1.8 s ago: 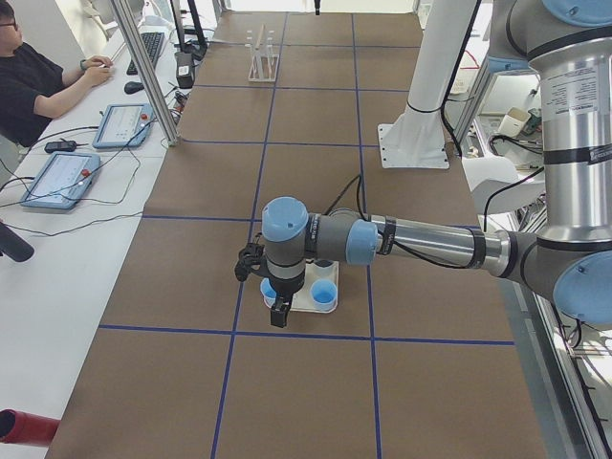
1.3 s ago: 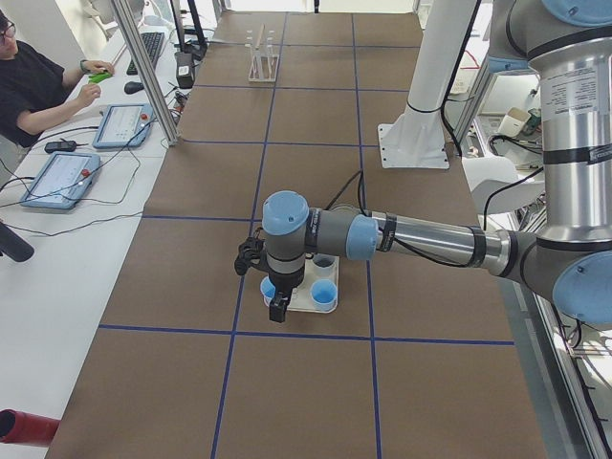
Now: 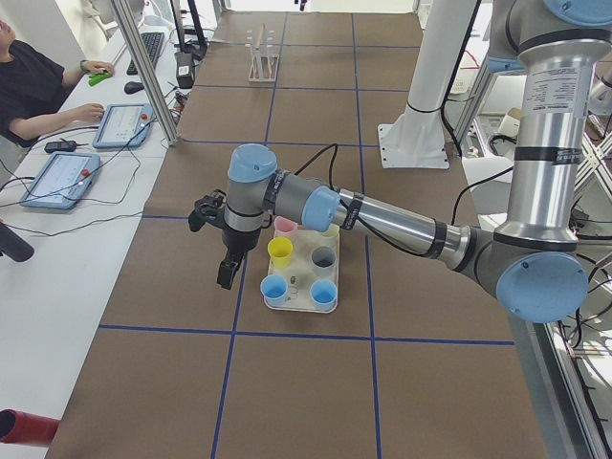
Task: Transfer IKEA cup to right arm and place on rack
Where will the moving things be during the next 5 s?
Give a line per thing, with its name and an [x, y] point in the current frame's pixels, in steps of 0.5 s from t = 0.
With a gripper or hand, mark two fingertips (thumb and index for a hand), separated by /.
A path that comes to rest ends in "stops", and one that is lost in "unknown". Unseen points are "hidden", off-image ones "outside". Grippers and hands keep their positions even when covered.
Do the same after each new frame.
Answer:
robot's left gripper: [227, 287]/[242, 260] [230, 267]/[247, 241] [248, 274]/[262, 247] [265, 305]/[276, 277] [272, 311]/[281, 284] [270, 308]/[275, 292] [267, 307]/[271, 294] [269, 299]/[269, 298] [268, 294]/[268, 294] [264, 285]/[264, 285] [251, 262]/[251, 261]
robot's right gripper: [301, 9]/[296, 3] [292, 25]/[285, 20] [290, 55]/[282, 51] [296, 86]/[287, 79] [298, 93]/[289, 86] [298, 93]/[289, 87] [298, 94]/[289, 87] [298, 94]/[289, 87] [298, 95]/[289, 88] [295, 101]/[285, 93] [294, 114]/[280, 108]

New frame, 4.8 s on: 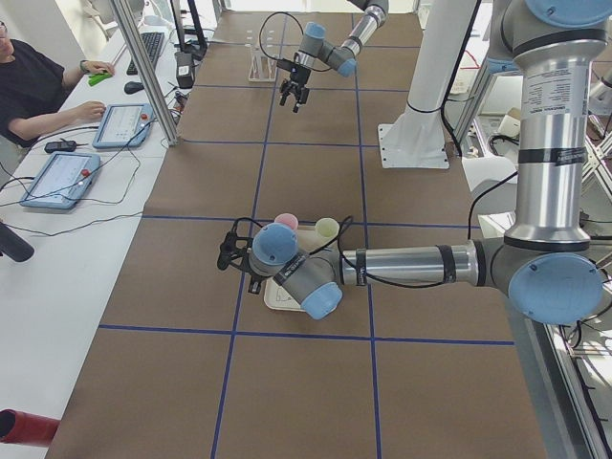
robot's left gripper: [257, 275]/[257, 274] [250, 227]/[250, 226] [261, 174]/[261, 173] [266, 148]/[265, 148] [286, 118]/[286, 118] [302, 112]/[302, 112] [305, 115]/[305, 115] [309, 117]/[309, 117] stops
robot's right gripper: [294, 111]/[282, 104] [294, 118]/[279, 113] [297, 116]/[280, 112] [301, 114]/[283, 111] [308, 113]/[290, 111] [317, 113]/[297, 111] stops

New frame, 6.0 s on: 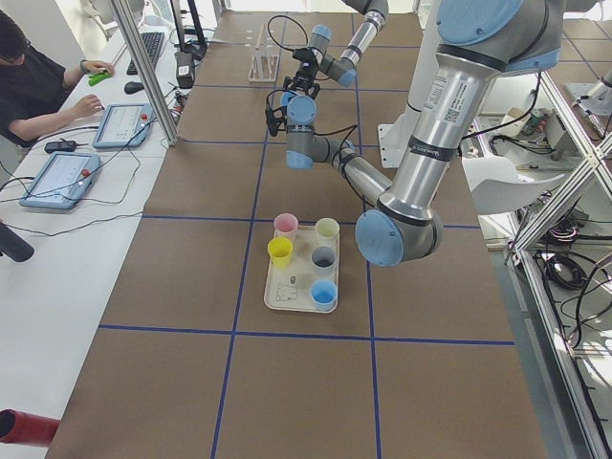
light blue cup: [289, 101] [273, 74] [257, 47] [245, 29] [238, 22] [236, 21] [240, 26] [243, 31] [245, 30] [247, 32] [249, 35]
hand in image (person's right) on the left: [97, 99]/[103, 105] [97, 100]/[104, 106] [98, 101]/[104, 106] [98, 102]/[104, 107] [98, 104]/[104, 108] [98, 104]/[104, 108] [95, 99]/[100, 105] [91, 93]/[97, 101] [87, 87]/[94, 94] [85, 84]/[92, 90] [84, 83]/[91, 89]
hand in image (person's left) on the right: [103, 71]/[113, 73] [103, 70]/[113, 73] [103, 70]/[113, 73] [103, 70]/[113, 73] [103, 70]/[113, 73] [102, 70]/[111, 73] [92, 73]/[101, 73] [82, 75]/[91, 74] [79, 82]/[90, 80] stops
robot's left gripper: [298, 134]/[293, 109] [286, 144]/[286, 120] [284, 168]/[288, 144] [283, 175]/[288, 151] stops
robot's right gripper: [303, 107]/[288, 103] [285, 87]/[271, 80] [261, 46]/[247, 38] [240, 2]/outside [236, 2]/[225, 3] [238, 14]/[227, 15] [244, 22]/[234, 24] [246, 22]/[236, 24] [246, 20]/[236, 22] [249, 19]/[239, 21] [250, 24]/[241, 27]

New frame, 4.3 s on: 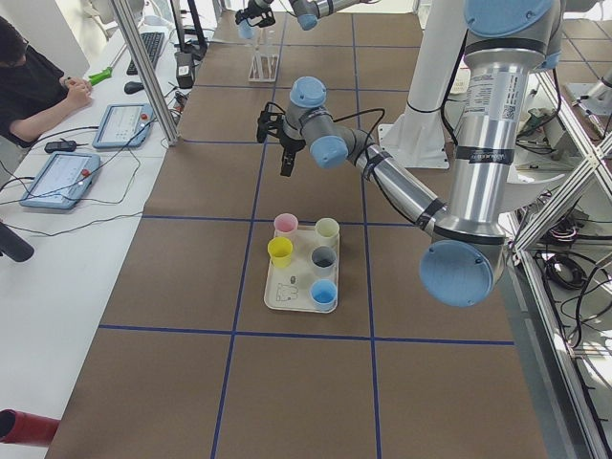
light blue cup: [246, 30] [248, 34] [250, 37] [250, 41] stops
robot's left gripper: [283, 174]/[287, 150] [283, 174]/[287, 150] [283, 176]/[286, 151] [282, 177]/[286, 153] [282, 177]/[287, 153] [280, 191]/[288, 168] [281, 222]/[292, 199] [288, 259]/[299, 235] [282, 266]/[288, 241] [272, 269]/[276, 245] [272, 268]/[275, 250]
robot's right gripper: [247, 19]/[237, 22] [250, 22]/[240, 24] [252, 27]/[242, 30] [254, 29]/[243, 33] [254, 28]/[240, 32] [252, 28]/[236, 26] [262, 39]/[244, 29] [283, 62]/[266, 53] [291, 72]/[275, 64] stops

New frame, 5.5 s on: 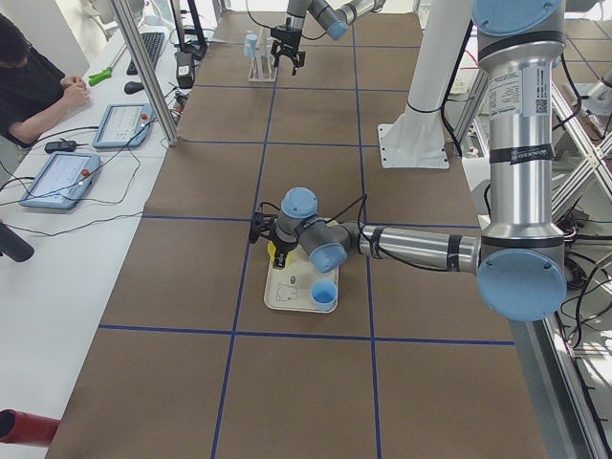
yellow cup: [280, 251] [276, 247] [272, 242] [268, 238] hidden hidden hidden hidden hidden hidden hidden
robot's left gripper: [276, 265]/[279, 250] [277, 261]/[278, 257] [277, 256]/[277, 256] [269, 247]/[269, 247] [265, 214]/[265, 213] [268, 157]/[268, 156] [287, 115]/[286, 114] [295, 108]/[295, 108] [307, 109]/[306, 108] [312, 111]/[312, 111] [314, 112]/[313, 111]
robot's right gripper: [293, 74]/[276, 66] [293, 74]/[277, 66] [294, 75]/[277, 67] [297, 81]/[279, 74] [301, 92]/[282, 86] [308, 105]/[289, 100] [317, 113]/[298, 108] [322, 114]/[301, 109] stops

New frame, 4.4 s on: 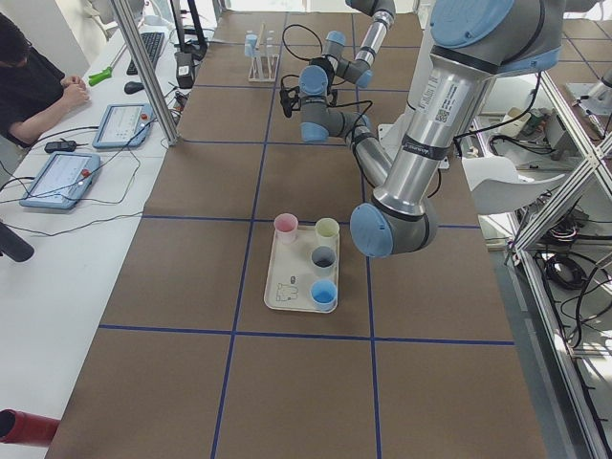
yellow cup: hidden hidden hidden hidden hidden hidden hidden hidden [268, 60] [255, 43] [247, 35]
robot's left gripper: [311, 111]/[311, 110] [313, 112]/[313, 111] [315, 112]/[315, 112] [315, 113]/[315, 112] [315, 112]/[315, 112] [314, 115]/[312, 104] [301, 129]/[297, 106] [288, 149]/[289, 126] [279, 181]/[285, 158] [278, 186]/[285, 163] [278, 186]/[285, 164]
robot's right gripper: [323, 113]/[303, 109] [323, 111]/[303, 106] [326, 112]/[305, 108] [326, 112]/[307, 108] [323, 112]/[308, 108] [320, 111]/[305, 108] [303, 107]/[290, 101] [288, 88]/[275, 80] [270, 55]/[257, 48] [248, 20]/[236, 19] [241, 17]/[230, 18]

